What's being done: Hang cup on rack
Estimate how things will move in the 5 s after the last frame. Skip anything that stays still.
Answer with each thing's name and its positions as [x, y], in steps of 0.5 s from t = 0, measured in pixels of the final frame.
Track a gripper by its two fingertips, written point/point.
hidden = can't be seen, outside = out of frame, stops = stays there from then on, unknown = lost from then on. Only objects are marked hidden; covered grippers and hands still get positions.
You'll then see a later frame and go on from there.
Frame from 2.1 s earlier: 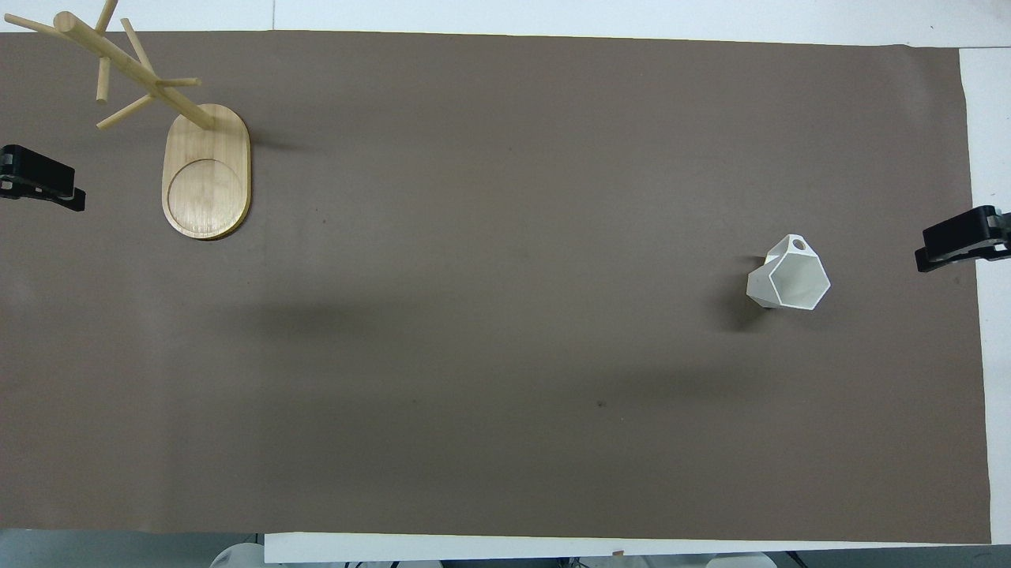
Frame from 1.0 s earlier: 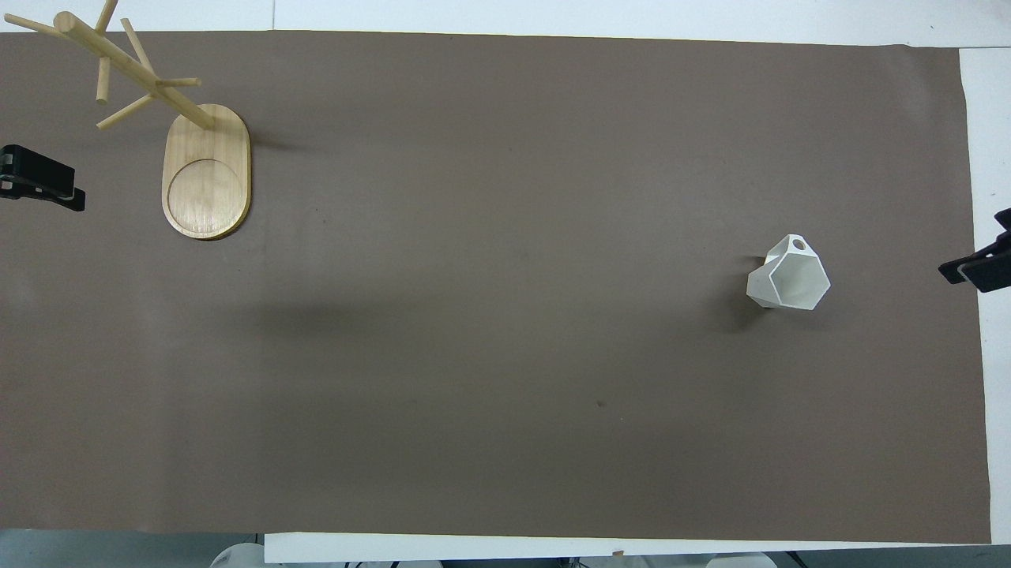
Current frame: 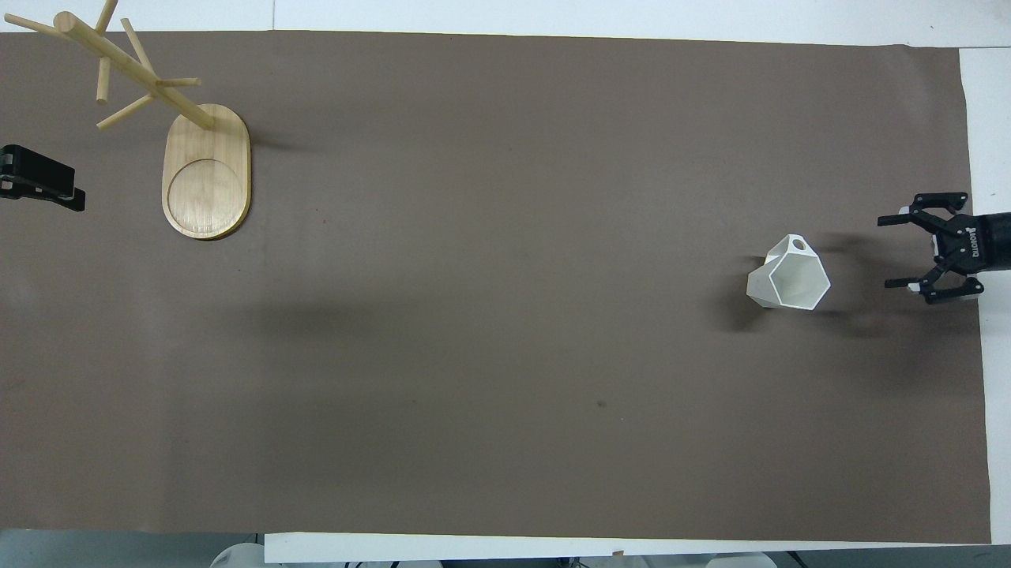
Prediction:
white faceted cup: [788, 275] [788, 275] [786, 276] [783, 277] [781, 275] [780, 276] [755, 248] [603, 196] [481, 195] [414, 218] [408, 222]
robot's left gripper: [73, 201]/outside [73, 201]/outside [73, 201]/outside [73, 201]/outside [73, 201]/outside [73, 201]/outside [73, 201]/outside [65, 227]/outside [195, 229]/[108, 249] [313, 216]/[237, 244] [372, 221]/[304, 246]
robot's right gripper: [876, 223]/[883, 280] [826, 249]/[834, 305] [797, 257]/[804, 312] [780, 266]/[788, 322] [766, 256]/[772, 312] [751, 262]/[758, 315] [729, 247]/[736, 293] [587, 177]/[587, 227] [452, 191]/[442, 238] [407, 209]/[391, 255] [405, 208]/[388, 255]

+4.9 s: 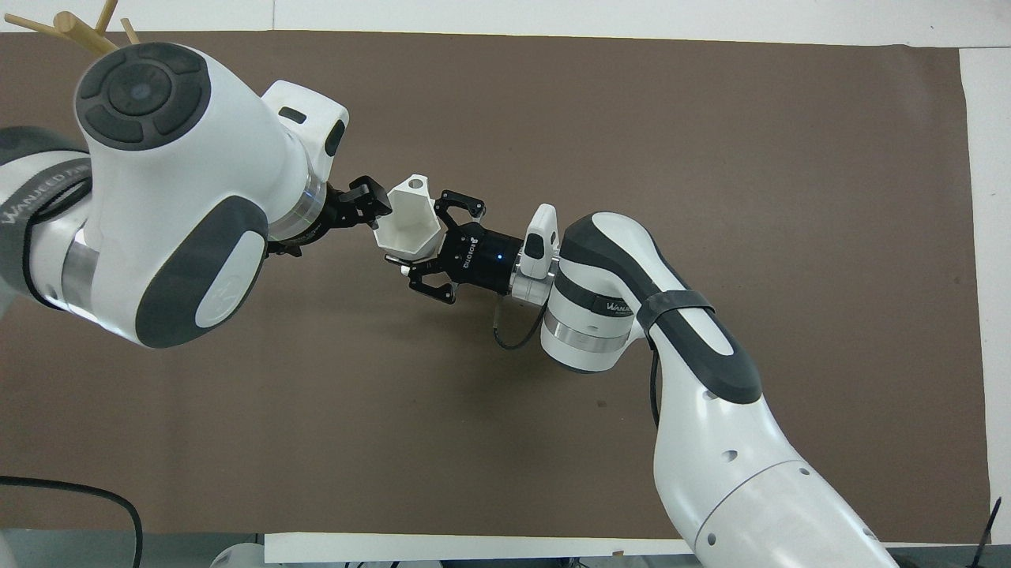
white faceted cup: [408, 222] [409, 222] [409, 225] [409, 226] [397, 204] [320, 143] [280, 136] [250, 118] [225, 103] [205, 105] [202, 99]
robot's left gripper: [366, 221]/[296, 246] [391, 232]/[330, 253] [383, 243]/[377, 245] [383, 242]/[379, 244] [376, 225]/[372, 227] [295, 173]/[292, 175] [264, 168]/[263, 171] [242, 151]/[241, 154] [217, 134]/[217, 137] [204, 140]/[203, 143] [197, 133]/[194, 154]
robot's right gripper: [404, 209]/[387, 255] [405, 208]/[388, 255] [406, 211]/[389, 257] [408, 210]/[390, 257] [466, 173]/[448, 233] [633, 164]/[629, 224] [791, 189]/[800, 249] [922, 216]/[901, 285] [972, 256]/[890, 283] [996, 253]/[906, 262] outside/[920, 261]

